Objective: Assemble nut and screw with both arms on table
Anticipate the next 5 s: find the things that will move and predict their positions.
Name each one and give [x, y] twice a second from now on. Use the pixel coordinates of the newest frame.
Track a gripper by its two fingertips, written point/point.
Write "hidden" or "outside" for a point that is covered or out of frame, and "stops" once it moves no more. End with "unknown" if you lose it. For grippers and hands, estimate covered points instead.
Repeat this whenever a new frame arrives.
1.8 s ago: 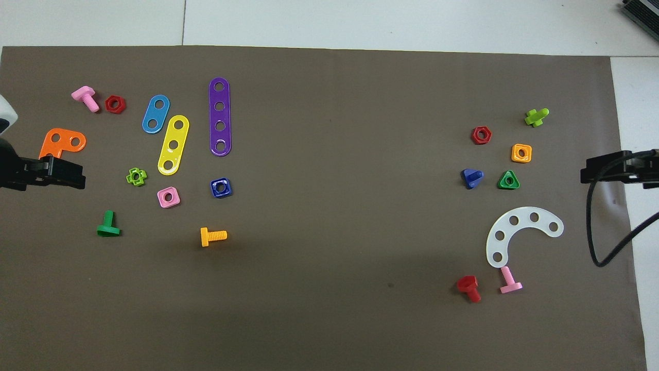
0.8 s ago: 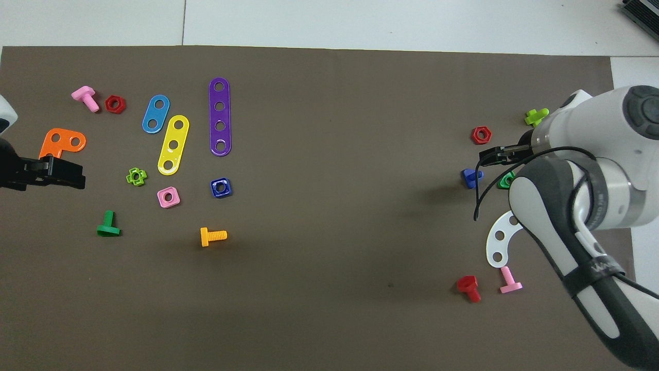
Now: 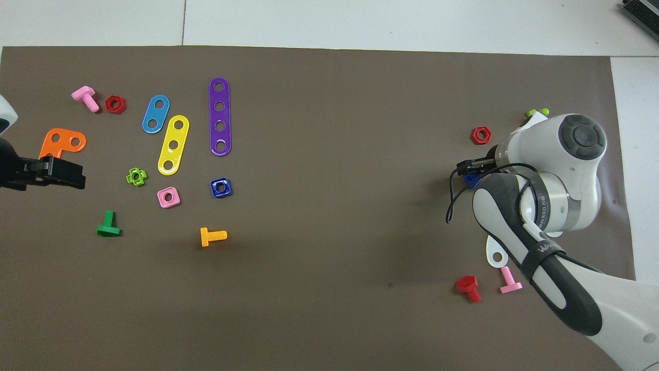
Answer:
blue triangular-head screw: [472, 177] [472, 177] [472, 177] [470, 173] [452, 160] [375, 166] [341, 182] hidden [329, 189] stops
robot's left gripper: [78, 181]/[22, 184] [78, 181]/[22, 184] [78, 181]/[22, 184] [78, 181]/[22, 184] [78, 181]/[22, 184] [78, 181]/[22, 184] [79, 181]/[23, 183] [78, 182]/[21, 184] [81, 183]/[28, 183] [108, 183]/[63, 183] [188, 160]/[151, 167]
robot's right gripper: [488, 174]/[464, 176] [485, 175]/[465, 177] [483, 174]/[467, 176] [478, 174]/[471, 175] [465, 149]/[457, 149] [378, 161]/[370, 160] [341, 180]/[333, 178] [344, 183]/[322, 179] [422, 154]/[382, 142] [542, 159]/[495, 149] [631, 182]/[577, 172]

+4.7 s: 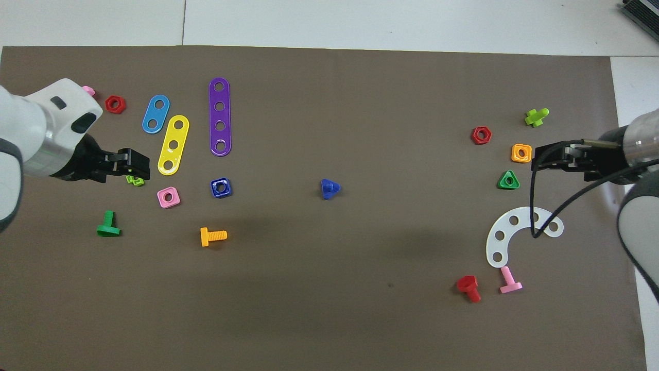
blue square nut: [220, 188] [220, 188] [220, 188] [220, 188] [220, 188] [220, 188] [224, 182] [233, 162] [291, 157] [323, 159] hidden
robot's left gripper: [143, 173]/[102, 176] [200, 164]/[167, 172] [226, 173]/[198, 181] [230, 179]/[206, 186] [232, 185]/[210, 192] [232, 187]/[214, 192] [232, 177]/[215, 182] [261, 152]/[243, 158] [315, 156]/[296, 161] [332, 167]/[314, 170] [335, 179]/[317, 183]
robot's right gripper: [582, 174]/[533, 165] outside/[605, 170] [653, 180]/[594, 171] [644, 182]/[585, 173] [629, 184]/[571, 174] stops

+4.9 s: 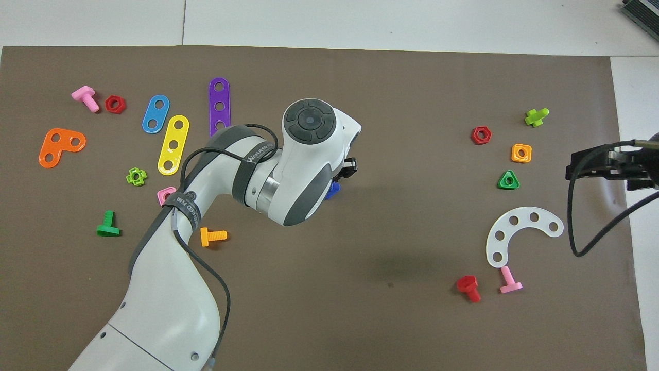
robot's left gripper: [334, 177]/[316, 180] [336, 183]/[318, 186] [338, 187]/[320, 191] [339, 189]/[321, 192] [346, 185]/[312, 191] [317, 157]/[282, 167] [210, 111]/[170, 126] [144, 132]/[100, 142] [94, 163]/[41, 168] stops

